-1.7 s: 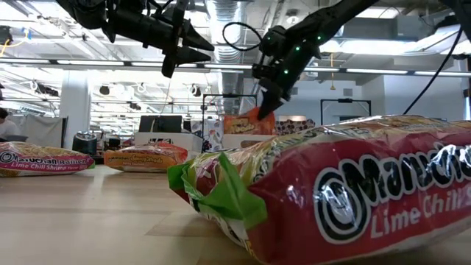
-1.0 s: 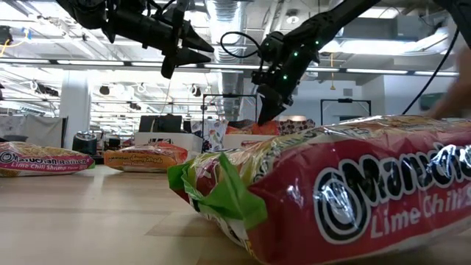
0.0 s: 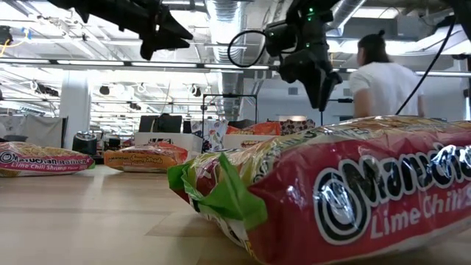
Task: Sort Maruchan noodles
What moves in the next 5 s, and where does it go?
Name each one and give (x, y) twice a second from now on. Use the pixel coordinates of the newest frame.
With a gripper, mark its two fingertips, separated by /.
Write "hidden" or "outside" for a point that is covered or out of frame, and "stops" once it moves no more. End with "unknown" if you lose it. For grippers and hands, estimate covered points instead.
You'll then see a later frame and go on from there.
black fire noodle packet: hidden hidden hidden hidden hidden hidden hidden (408, 105) (380, 97) (334, 84) (287, 71)
robot's left gripper: (189, 44)/(192, 38) (179, 50)/(181, 44) (179, 48)/(180, 40) (179, 48)/(180, 41) (179, 50)/(180, 42) (178, 51)/(180, 43) (178, 51)/(180, 43) (178, 51)/(180, 44) (177, 52)/(179, 42) (186, 77)/(192, 63) (206, 68)/(210, 53)
robot's right gripper: (318, 108)/(325, 111) (344, 96)/(347, 98) (368, 86)/(374, 89) (427, 105)/(432, 105) (445, 142)/(449, 137) (444, 157)/(450, 153) (446, 152)/(446, 151) (430, 108)/(431, 108) (375, 83)/(376, 83) (313, 73)/(313, 74) (289, 64)/(290, 64)

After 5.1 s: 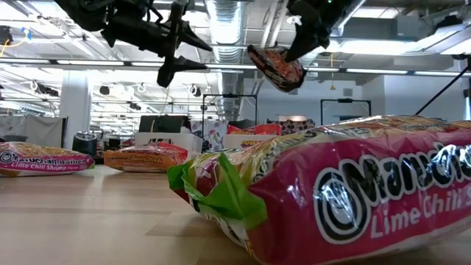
black fire noodle packet: (277, 68) (249, 70) (233, 70) (228, 65) (224, 61) (225, 61) (218, 68) (197, 81) (179, 90) (171, 111) (173, 120)
robot's left gripper: (207, 65)/(211, 50) (211, 54)/(214, 38) (208, 61)/(212, 45) (208, 62)/(212, 47) (208, 61)/(212, 45) (209, 56)/(210, 50) (209, 55)/(209, 54) (182, 66)/(182, 65) (168, 75)/(168, 74) (160, 102)/(160, 102) (166, 115)/(167, 114)
robot's right gripper: (285, 60)/(285, 61) (257, 62)/(257, 62) (241, 62)/(242, 62) (236, 57)/(236, 57) (232, 52)/(232, 52) (231, 51)/(231, 51) (231, 50)/(234, 52) (254, 34)/(257, 37) (263, 42)/(266, 46) stops

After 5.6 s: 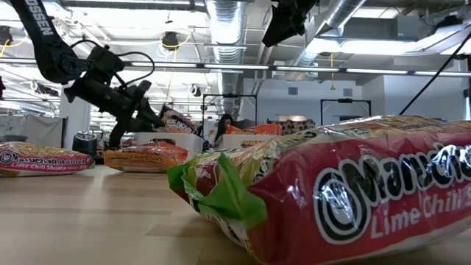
black fire noodle packet: (177, 131) (175, 134) (173, 137) (172, 139) (172, 139) (172, 140) (174, 141) (179, 142) stops
robot's left gripper: (160, 129)/(164, 123) (158, 132)/(164, 124) (149, 139)/(156, 131) (152, 129)/(158, 120) (157, 113)/(163, 103) (154, 136)/(162, 128) (158, 145)/(166, 137) (166, 129)/(173, 120) (178, 116)/(184, 106) (173, 128)/(180, 120) (162, 138)/(171, 132)

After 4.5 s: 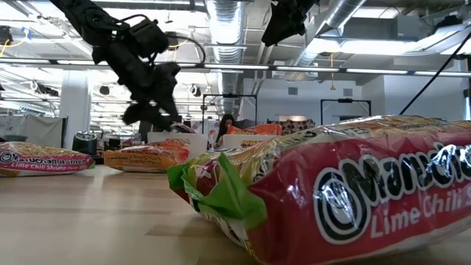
pink Maruchan lime chili shrimp packet: (346, 188) (346, 188) (346, 188) (346, 188) (346, 188) (346, 188) (346, 188) (346, 188) (340, 186) (330, 181) (320, 177)
robot's left gripper: (173, 128)/(180, 120) (162, 138)/(171, 132) (162, 135)/(171, 129) (168, 98)/(175, 88) (160, 46)/(163, 32) (154, 48)/(157, 34) (149, 54)/(152, 40) (146, 59)/(149, 45) stops
robot's right gripper: (262, 41)/(266, 45) (262, 41)/(266, 45) (262, 41)/(266, 45) (269, 46)/(272, 50) (288, 15)/(287, 34) outside outside/(298, 18) (331, 82)/(297, 109) (335, 158)/(303, 169) (315, 179)/(306, 183) (316, 178)/(316, 178)

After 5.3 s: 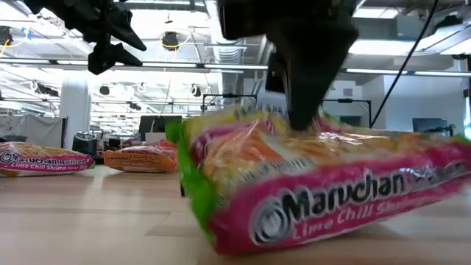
pink Maruchan lime chili shrimp packet: (312, 177) (296, 118) (301, 83) (319, 77) (332, 94) (338, 117) (337, 129) (337, 133) (337, 137) (338, 139) (339, 141)
robot's left gripper: (143, 63)/(146, 49) (143, 63)/(146, 49) (143, 63)/(146, 49) (143, 65)/(147, 52) (143, 68)/(148, 56) (142, 70)/(148, 60) stops
robot's right gripper: (305, 129)/(305, 129) (286, 67)/(286, 67) (306, 50)/(306, 50) (318, 49)/(318, 49) (337, 74)/(337, 74) (337, 97)/(337, 97) (331, 117)/(332, 117) (332, 120)/(333, 119) (336, 111)/(340, 109) (338, 115)/(343, 117) (347, 141)/(351, 141)

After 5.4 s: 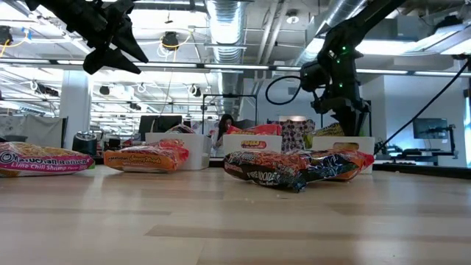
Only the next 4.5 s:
orange Maruchan creamy chicken packet: (146, 158) (146, 158) (146, 158) (146, 158) (146, 158) (146, 158) (148, 158) (155, 157) (145, 152) (141, 137)
robot's left gripper: (141, 71)/(148, 62) (141, 71)/(148, 62) (137, 76)/(144, 66) (147, 75)/(152, 63) (140, 97)/(139, 89) (140, 120)/(135, 119) (150, 140)/(147, 141) (149, 154)/(148, 157) (142, 161)/(142, 162) (144, 124)/(144, 124)
robot's right gripper: (350, 142)/(354, 142) (349, 121)/(353, 122) (345, 104)/(348, 106) (344, 96)/(350, 99) (347, 82)/(355, 87) (334, 64)/(342, 73) (332, 64)/(340, 72) (332, 64)/(340, 72) (332, 64)/(340, 72) (316, 54)/(323, 64)

